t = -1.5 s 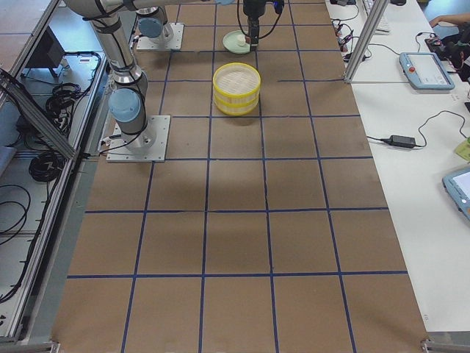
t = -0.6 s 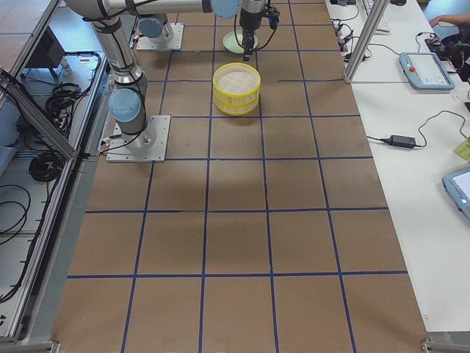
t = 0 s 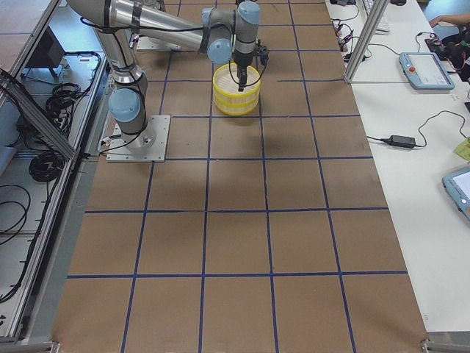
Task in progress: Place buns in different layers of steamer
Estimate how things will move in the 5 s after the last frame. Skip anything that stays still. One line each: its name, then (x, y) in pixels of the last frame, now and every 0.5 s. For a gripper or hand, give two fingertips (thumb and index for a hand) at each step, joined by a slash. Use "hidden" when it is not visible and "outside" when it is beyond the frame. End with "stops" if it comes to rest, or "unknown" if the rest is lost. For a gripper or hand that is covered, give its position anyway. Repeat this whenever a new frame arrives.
yellow steamer layer: (236, 84) (238, 84) (239, 84) (240, 86) (243, 98) (245, 109) (246, 116) (246, 121) (245, 125) stops
right gripper: (241, 91)/(242, 86) (241, 94)/(242, 89) (242, 97)/(242, 92) (243, 101)/(243, 98) (247, 114)/(247, 110) (252, 126)/(252, 122) (253, 134)/(253, 130) (254, 139)/(254, 135) (254, 143)/(254, 140) stops
left gripper: outside outside outside (245, 31)/(251, 35) (242, 34)/(248, 39) (239, 36)/(244, 42) (239, 38)/(244, 44) (240, 39)/(245, 45) (241, 42)/(245, 49) (238, 53)/(243, 58) (235, 63)/(241, 67)

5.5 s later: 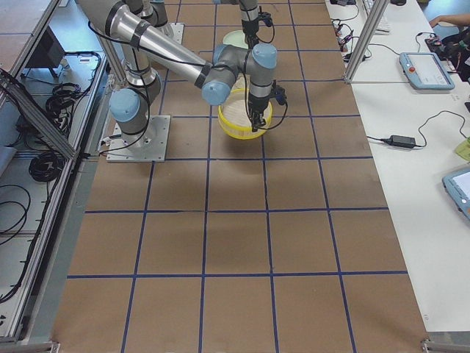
yellow steamer layer: (245, 114) (243, 101) (242, 87) (240, 82) (239, 83) stops
right gripper: (255, 132)/(255, 128) (252, 117)/(252, 113) (250, 102)/(250, 98) (248, 95)/(248, 91) (246, 96)/(247, 92) (246, 97)/(247, 93) (248, 96)/(248, 91) (250, 95)/(250, 90) (252, 85)/(252, 80) (254, 68)/(254, 63) (256, 51)/(256, 46)
left gripper: (248, 48)/(253, 51) (249, 41)/(254, 45) (249, 34)/(254, 38) (249, 33)/(255, 36) (248, 36)/(254, 40) (247, 38)/(253, 42) (247, 38)/(253, 42) (246, 38)/(252, 42) (244, 41)/(250, 46) (239, 49)/(245, 53) (235, 57)/(241, 60)

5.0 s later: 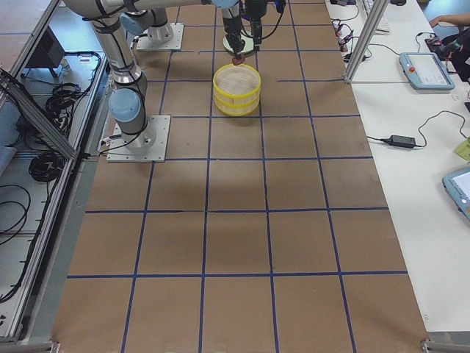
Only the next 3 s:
brown bun: (238, 60) (236, 74) (238, 78) stops
person's hand: (433, 26)/(429, 26) (433, 26)/(429, 26) (430, 24)/(427, 22) (427, 18)/(423, 16) (423, 9)/(419, 7) (424, 11)/(420, 8) (429, 21)/(425, 19)

